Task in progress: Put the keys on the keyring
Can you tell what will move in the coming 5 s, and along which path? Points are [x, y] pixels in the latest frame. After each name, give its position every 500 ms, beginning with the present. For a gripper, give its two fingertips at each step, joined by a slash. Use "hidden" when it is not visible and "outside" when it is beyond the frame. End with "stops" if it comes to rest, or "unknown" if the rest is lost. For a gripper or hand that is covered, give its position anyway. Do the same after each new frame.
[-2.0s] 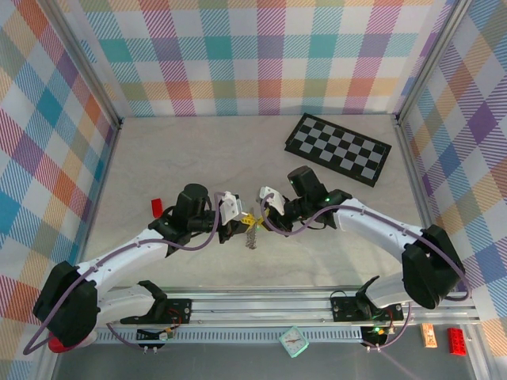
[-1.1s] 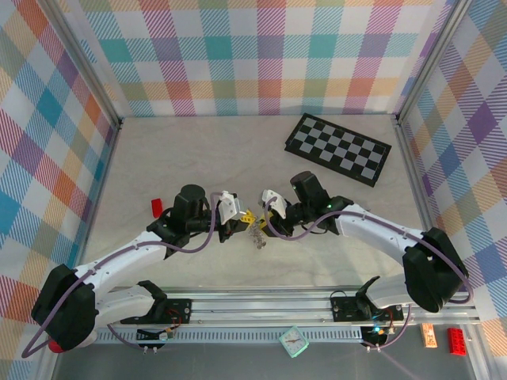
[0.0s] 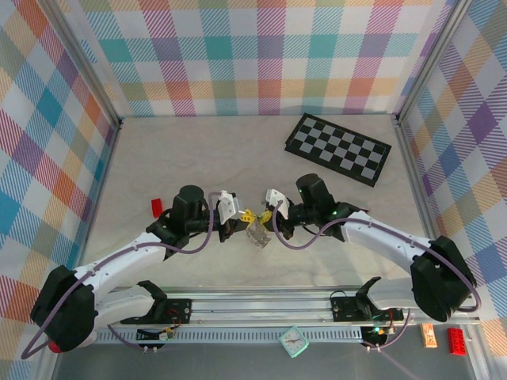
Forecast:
metal key organizer plate with rings: [257, 230] [256, 228] [251, 222] [239, 211] [220, 198] [231, 200] [243, 202] stops
key with green tag: [262, 221] [262, 219] [255, 211] [243, 200] [235, 191] [252, 196] [269, 200] [274, 201] stops
robot's left gripper: [255, 218]/[255, 218] [253, 218]/[253, 218] [244, 203]/[250, 216] [177, 175]/[198, 178] [163, 182]/[187, 180] [167, 184]/[190, 182] [174, 186]/[198, 184] [188, 185]/[210, 183] [190, 200]/[211, 192] stops
robot's right gripper: [259, 222]/[259, 222] [262, 220]/[262, 220] [264, 216]/[264, 216] [233, 198]/[233, 198] [239, 193]/[239, 193] [269, 205]/[269, 205] [280, 204]/[282, 198] [279, 193]/[284, 189] [273, 205]/[280, 205] [270, 209]/[275, 210] [270, 209]/[272, 209]

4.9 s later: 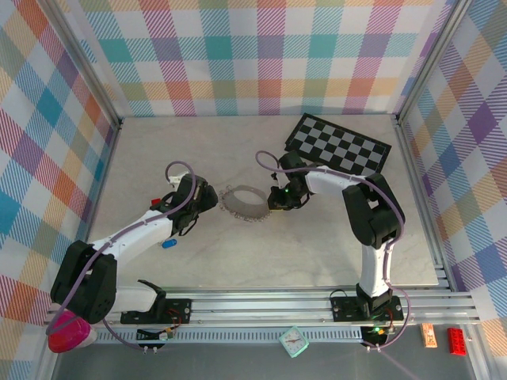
metal key organizer plate with rings: [245, 203] [245, 203] [244, 201] [244, 200] [243, 203] [244, 203] [243, 205] [243, 207] [244, 210] [242, 206] [247, 219]
key with green tag: [273, 203] [273, 203] [271, 203] [265, 203] [258, 205] [254, 202] [252, 203] [250, 203] [248, 201] [244, 198] [250, 204]
robot's left gripper: [188, 203]/[208, 194] [188, 203]/[208, 194] [186, 199]/[206, 190] [191, 183]/[211, 180] [213, 182]/[225, 189] [238, 195]/[241, 204] [244, 202]/[245, 208] [245, 206]/[245, 206] [243, 202]/[243, 203] [241, 198]/[241, 198] [244, 205]/[244, 205]
robot's right gripper: [270, 209]/[272, 209] [270, 208]/[272, 208] [272, 207]/[272, 207] [268, 205]/[268, 205] [257, 200]/[257, 200] [251, 201]/[251, 201] [248, 203]/[248, 203] [246, 205]/[246, 205] [259, 199]/[260, 191] [260, 204]/[262, 197] [251, 211]/[251, 204]

